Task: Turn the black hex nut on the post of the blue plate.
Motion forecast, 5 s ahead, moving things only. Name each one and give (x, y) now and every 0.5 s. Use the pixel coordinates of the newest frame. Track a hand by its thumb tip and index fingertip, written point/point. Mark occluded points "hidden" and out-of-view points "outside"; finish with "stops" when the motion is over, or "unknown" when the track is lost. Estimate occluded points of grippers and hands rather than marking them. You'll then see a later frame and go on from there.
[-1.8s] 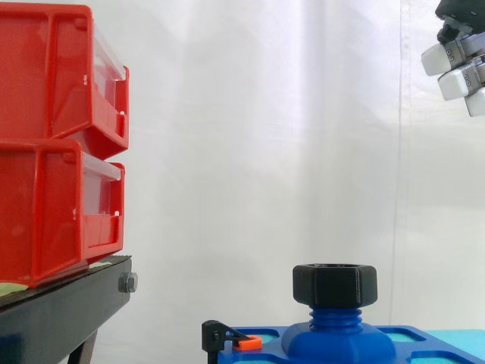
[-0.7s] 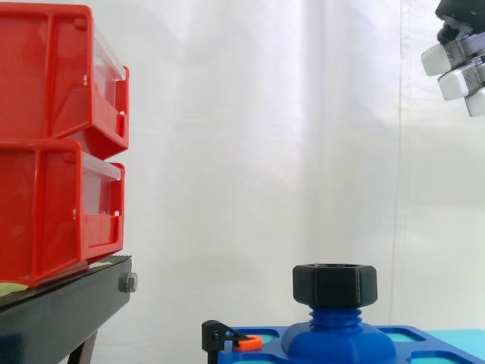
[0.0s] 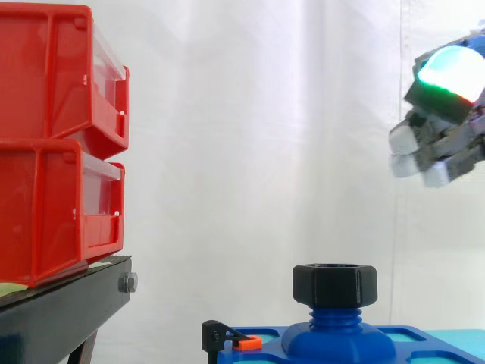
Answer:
five-fingered robot hand: (483, 0)/(443, 78) (428, 22)/(344, 143) (398, 48)/(301, 177) (365, 92)/(276, 220) (344, 126)/(266, 255) (341, 143)/(273, 270) (343, 151)/(280, 275) (340, 153)/(282, 265) (341, 154)/(283, 260) (345, 157)/(288, 263) (354, 161)/(290, 268)

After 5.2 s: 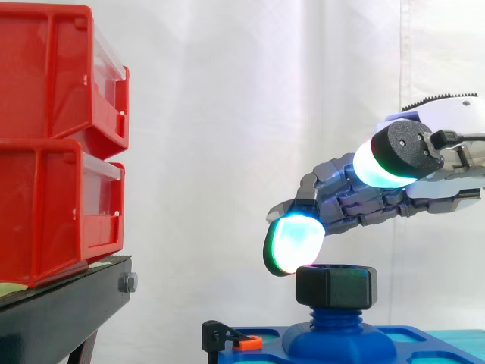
five-fingered robot hand: (358, 162)/(289, 268) (368, 164)/(293, 268) (382, 162)/(307, 266) (405, 152)/(336, 261) (433, 155)/(358, 264) (433, 82)/(357, 206) (384, 54)/(308, 181) (339, 102)/(271, 224) (338, 137)/(272, 253) (345, 159)/(279, 272) (347, 168)/(281, 271)

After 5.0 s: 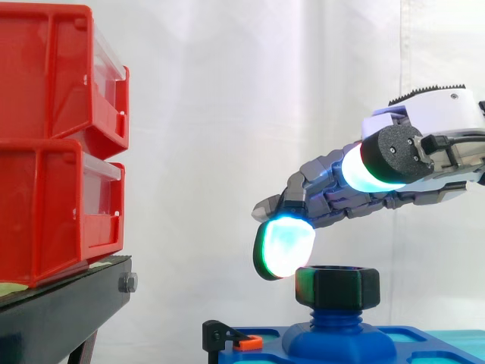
five-fingered robot hand: (347, 168)/(281, 271) (349, 172)/(286, 271) (352, 172)/(289, 271) (351, 167)/(287, 264) (349, 160)/(284, 257) (335, 138)/(271, 236) (322, 140)/(257, 244) (328, 161)/(260, 271) (340, 177)/(270, 288) (343, 180)/(271, 289) (344, 179)/(270, 284)

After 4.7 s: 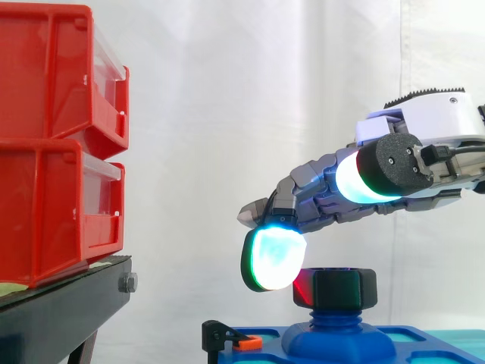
five-fingered robot hand: (341, 177)/(270, 285) (345, 179)/(271, 283) (349, 181)/(272, 281) (357, 192)/(273, 283) (363, 199)/(278, 284) (371, 199)/(285, 284) (386, 191)/(294, 280) (400, 184)/(304, 276) (415, 174)/(318, 271) (430, 163)/(341, 265) (445, 152)/(364, 259)

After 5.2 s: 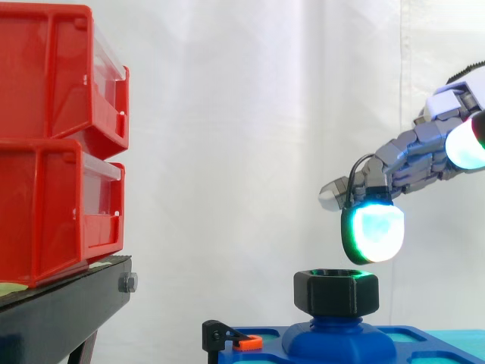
five-fingered robot hand: (451, 147)/(373, 257) (388, 101)/(308, 216) (340, 72)/(259, 192) (351, 112)/(272, 232) (362, 152)/(285, 273) (352, 146)/(279, 266) (335, 150)/(269, 264) (322, 179)/(261, 288) (320, 185)/(266, 294) (323, 182)/(274, 292) (329, 175)/(282, 285)

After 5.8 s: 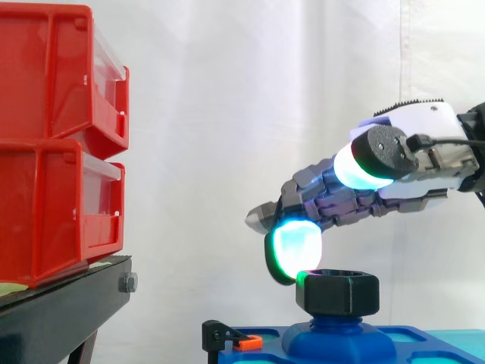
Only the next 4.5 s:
five-fingered robot hand: (339, 165)/(294, 275) (344, 138)/(297, 253) (343, 112)/(293, 230) (325, 107)/(266, 229) (314, 134)/(254, 259) (315, 152)/(257, 277) (324, 156)/(267, 279) (332, 161)/(278, 282) (340, 163)/(288, 279) (348, 165)/(298, 275)

